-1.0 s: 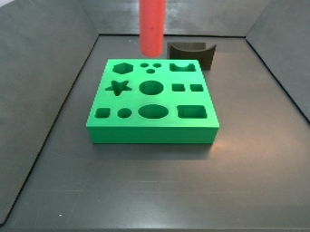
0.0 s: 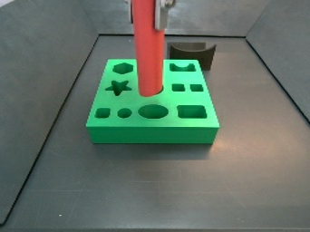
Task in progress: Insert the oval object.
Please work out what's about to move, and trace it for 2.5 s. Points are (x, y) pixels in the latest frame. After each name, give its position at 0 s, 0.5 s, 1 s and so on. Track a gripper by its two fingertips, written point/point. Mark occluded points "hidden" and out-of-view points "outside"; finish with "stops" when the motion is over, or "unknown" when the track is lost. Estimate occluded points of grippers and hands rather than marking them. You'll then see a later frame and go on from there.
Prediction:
red oval peg: (149, 43) (146, 57) (145, 67) (151, 69) (155, 78) (157, 90)
robot gripper: (159, 30)/(134, 23) (153, 49)/(138, 41) (147, 60)/(142, 50) (149, 61)/(151, 52) (152, 70)/(158, 61) (155, 83)/(160, 73)

